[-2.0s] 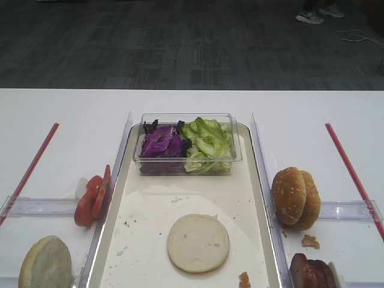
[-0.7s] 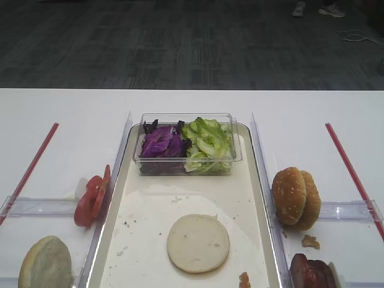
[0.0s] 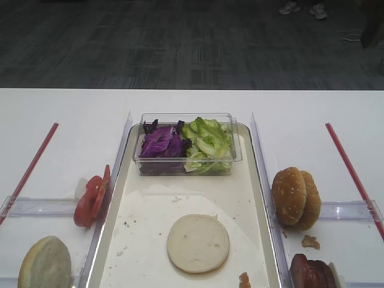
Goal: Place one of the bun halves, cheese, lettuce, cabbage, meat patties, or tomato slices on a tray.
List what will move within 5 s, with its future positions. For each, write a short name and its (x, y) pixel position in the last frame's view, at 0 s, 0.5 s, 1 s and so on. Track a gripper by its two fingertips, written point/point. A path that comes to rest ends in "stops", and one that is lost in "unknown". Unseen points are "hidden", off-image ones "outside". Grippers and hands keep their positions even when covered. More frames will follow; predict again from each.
robot's right gripper: (367, 39)/outside (341, 52)/(367, 53) (336, 61)/(362, 63) (308, 64)/(333, 66) (229, 77)/(252, 77) (209, 100)/(231, 99) (207, 119)/(227, 118) (206, 127)/(225, 125) (205, 134)/(223, 132) (206, 140)/(221, 138) (212, 140)/(216, 140)

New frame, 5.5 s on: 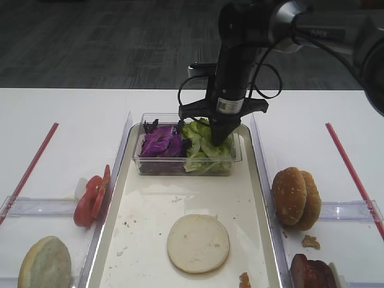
green lettuce leaf: (213, 143) (211, 132) (210, 120) (210, 121) (212, 125) (205, 184) (201, 226) (201, 242) (204, 244) (202, 241) (199, 241)
robot's right gripper: (216, 143)/(217, 142) (211, 120)/(212, 119) (210, 111)/(211, 111) (200, 91)/(201, 91) (213, 117)/(215, 117) (217, 194)/(218, 193) (196, 212)/(197, 211) (198, 234)/(200, 233) (187, 239)/(209, 229) (186, 246)/(220, 231) (172, 200)/(206, 185)

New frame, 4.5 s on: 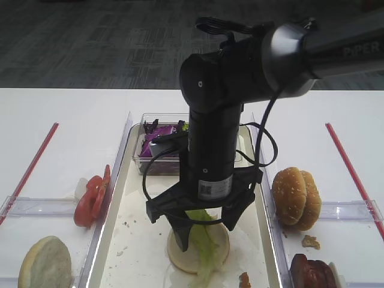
robot's right gripper: (185, 246)/(220, 231) (173, 202)/(207, 186) (158, 171)/(190, 159) (207, 125)/(233, 122) (265, 88)/(291, 88) (315, 69)/(343, 68) (333, 70)/(362, 67) (360, 82)/outside outside outside outside

